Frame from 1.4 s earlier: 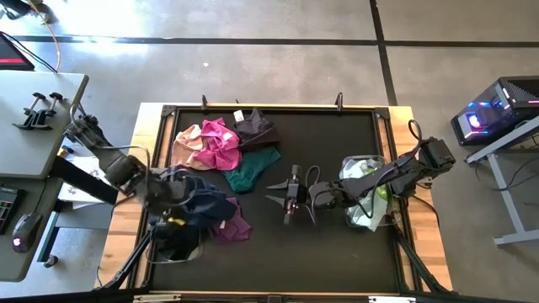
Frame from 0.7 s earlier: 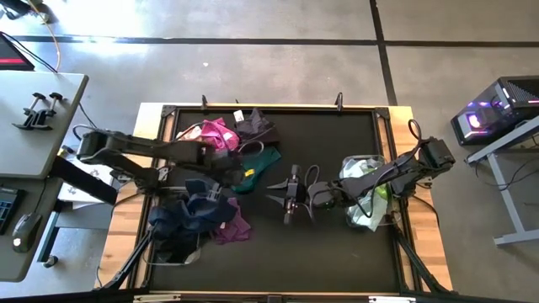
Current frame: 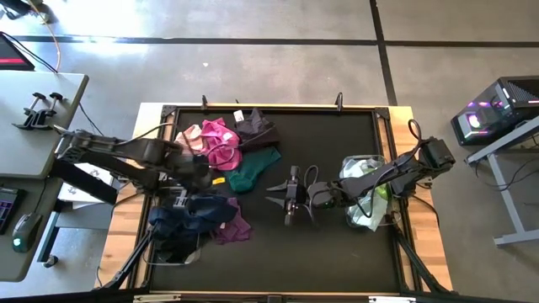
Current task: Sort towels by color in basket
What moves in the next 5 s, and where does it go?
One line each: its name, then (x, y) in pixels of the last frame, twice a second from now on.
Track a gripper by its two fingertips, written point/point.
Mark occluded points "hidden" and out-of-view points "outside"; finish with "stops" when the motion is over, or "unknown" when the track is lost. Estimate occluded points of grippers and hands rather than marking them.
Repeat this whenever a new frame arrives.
navy blue cloth: (192, 214) (185, 216) (179, 218) (172, 221) (174, 223) (176, 224) (177, 227) (175, 228) (177, 227) (181, 221) (185, 216)
clear plastic basket: (174, 226) (174, 226) (174, 226) (174, 226) (174, 226) (174, 226) (174, 226) (174, 226) (174, 226) (179, 222) (184, 216)
left gripper: (212, 192)/(189, 207) (201, 203)/(184, 214) (189, 214)/(179, 221) (178, 226)/(174, 228) (177, 231)/(173, 233) (175, 234)/(171, 236) (179, 238)/(175, 240) (183, 233)/(179, 236) (181, 228)/(174, 231) (183, 226)/(178, 228) (184, 223)/(179, 226)

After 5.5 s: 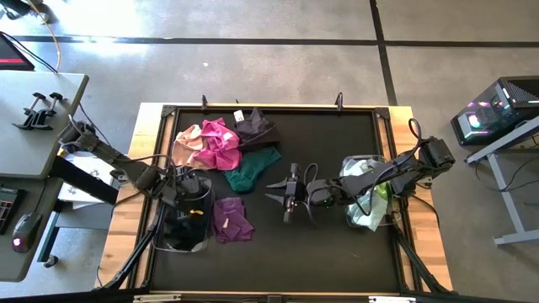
teal cloth: (250, 169) (250, 169) (250, 169) (250, 169) (253, 168) (277, 170) (317, 173) (337, 175) (309, 180) (264, 200) (260, 196)
left gripper: (189, 213)/(184, 216) (192, 207)/(187, 210) (196, 198)/(190, 202) (205, 194)/(200, 199) (206, 192)/(201, 197) (206, 193)/(201, 198) (206, 195)/(201, 200) (207, 195)/(202, 200) (215, 189)/(209, 201) (234, 180)/(225, 205) (250, 178)/(242, 204)
right gripper: (265, 187)/(264, 194) (265, 187)/(265, 194) (265, 184)/(264, 192) (253, 173)/(251, 183) (246, 168)/(245, 176) (272, 172)/(271, 175) (318, 178)/(315, 181) (339, 181)/(335, 183) (314, 184)/(312, 187) (271, 196)/(270, 199) (269, 189)/(268, 192)

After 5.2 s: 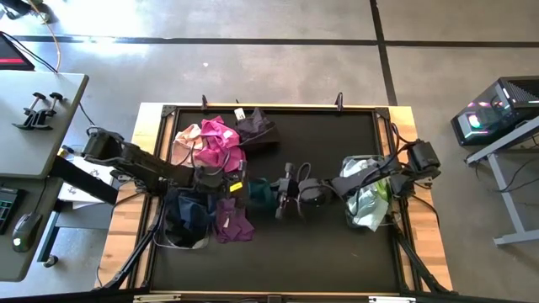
navy blue cloth: (190, 209) (190, 209) (190, 209) (190, 209) (190, 209) (190, 209) (190, 209) (190, 209) (190, 209) (189, 208) (201, 201)
teal cloth: (259, 194) (258, 194) (238, 185) (195, 214) (186, 215) (184, 212) (183, 211) (178, 213) (174, 215) (181, 221) (195, 216)
purple cloth: (232, 221) (232, 221) (232, 221) (232, 221) (232, 221) (232, 221) (232, 221) (232, 221) (232, 221) (232, 221) (245, 220)
clear plastic basket: (185, 210) (185, 210) (185, 210) (185, 210) (185, 210) (185, 210) (185, 210) (185, 210) (184, 210) (184, 210) (198, 205)
left gripper: (258, 178)/(250, 204) (257, 189)/(255, 198) (235, 189)/(234, 193) (185, 221)/(181, 224) (183, 221)/(178, 223) (194, 209)/(175, 217) (190, 207)/(170, 215) (189, 202)/(169, 211) (189, 196)/(168, 207) (193, 208)/(184, 215) (205, 212)/(195, 217)
right gripper: (268, 186)/(267, 189) (265, 187)/(264, 191) (268, 192)/(268, 200) stops

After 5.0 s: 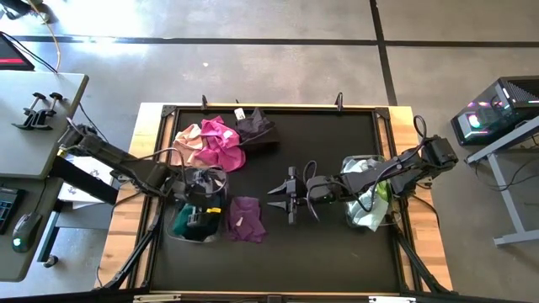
navy blue cloth: (201, 201) (201, 201) (201, 201) (201, 201) (201, 200) (201, 200) (201, 200) (196, 198) (195, 198) (190, 197) (185, 196)
teal cloth: (195, 216) (195, 216) (195, 215) (198, 214) (199, 214) (200, 215) (199, 215) (195, 212) (194, 211) (188, 212) (180, 212)
clear plastic basket: (198, 205) (198, 205) (198, 205) (198, 205) (198, 205) (198, 205) (198, 205) (193, 203) (192, 203) (188, 203) (182, 202)
left gripper: (205, 212)/(195, 217) (204, 215)/(195, 220) (203, 219)/(195, 224) (199, 219)/(192, 223) (199, 220)/(192, 225) (198, 218)/(191, 223) (198, 213)/(191, 217) (197, 205)/(190, 210) (197, 209)/(190, 214) (195, 209)/(188, 214) (193, 208)/(186, 213)

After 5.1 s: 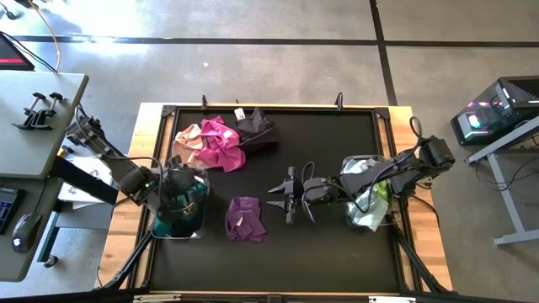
dark gray cloth: (257, 130) (257, 130) (257, 130) (257, 130) (257, 141) (256, 154) (256, 167) (256, 170) (257, 173) (257, 175) (257, 178)
left gripper: (192, 208)/(185, 213) (210, 200)/(204, 207) (214, 195)/(208, 201) (214, 194)/(208, 201) (219, 194)/(212, 204) (225, 193)/(217, 208) (232, 193)/(221, 211) (237, 185)/(233, 202) (242, 178)/(245, 193) (248, 171)/(256, 184) (245, 172)/(253, 187)
right gripper: (267, 192)/(265, 202) (254, 188)/(257, 202) (246, 196)/(257, 215) (254, 157)/(247, 182) (257, 155)/(249, 175) (259, 165)/(255, 178) (260, 176)/(260, 180) stops

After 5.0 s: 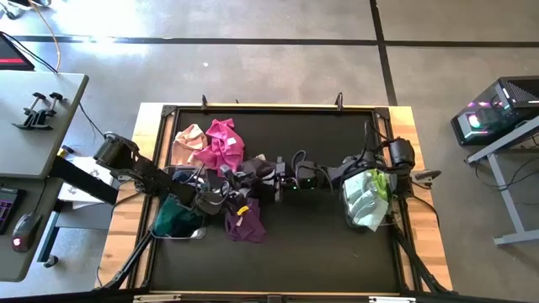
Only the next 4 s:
dark gray cloth: (257, 178) (252, 177) (251, 182) (255, 166) (255, 165) (254, 173) (253, 174) (251, 179) (249, 184)
left gripper: (245, 172)/(253, 187) (236, 168)/(244, 178) (231, 157)/(237, 166) (218, 160)/(227, 167) (236, 181)/(236, 195) (251, 169)/(255, 185) (245, 163)/(252, 179) (250, 172)/(254, 183) (254, 182)/(256, 187)
right gripper: (260, 175)/(260, 179) (258, 168)/(257, 173) (258, 183)/(259, 187) (261, 157)/(260, 161) (260, 155)/(260, 159) (260, 165)/(260, 169) (259, 171)/(259, 175) (259, 177)/(257, 184) (260, 184)/(256, 193)

